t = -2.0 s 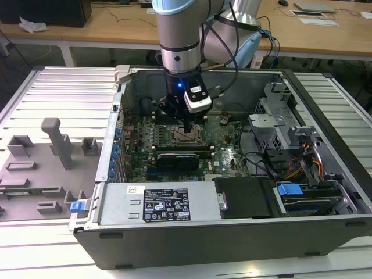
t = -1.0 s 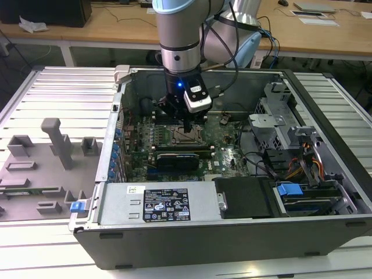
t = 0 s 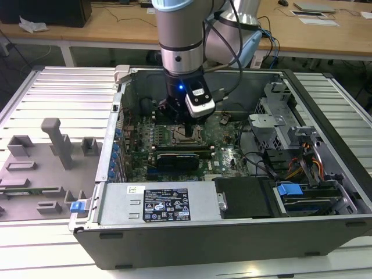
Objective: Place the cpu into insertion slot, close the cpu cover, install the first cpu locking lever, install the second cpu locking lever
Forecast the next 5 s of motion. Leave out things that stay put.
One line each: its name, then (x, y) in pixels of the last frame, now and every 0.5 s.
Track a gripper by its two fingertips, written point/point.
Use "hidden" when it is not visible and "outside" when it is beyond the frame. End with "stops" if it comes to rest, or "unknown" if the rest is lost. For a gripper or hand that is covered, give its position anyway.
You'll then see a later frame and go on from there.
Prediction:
metal cpu locking lever: (187, 136) (187, 136) (187, 136) (187, 137) (187, 138) (187, 138) (187, 139) (187, 140) (187, 142) stops
gripper: (191, 135)/(191, 135) (191, 137)/(191, 137) (187, 137)/(187, 137) (181, 137)/(181, 137) (181, 136)/(181, 136) (181, 137)/(181, 137) (181, 138)/(181, 138) (181, 139)/(180, 139) (179, 140)/(179, 140) stops

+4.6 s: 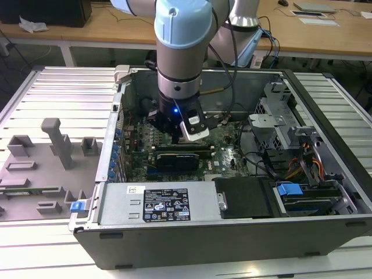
gripper: (178, 141)/(177, 141) (176, 142)/(176, 142) (175, 142)/(175, 142) (174, 142)/(173, 142) (172, 143)/(172, 143) (172, 144)/(171, 144) (172, 137)/(172, 137) (173, 140)/(173, 140) (176, 141)/(176, 141) (189, 141)/(189, 141) (190, 138)/(190, 138)

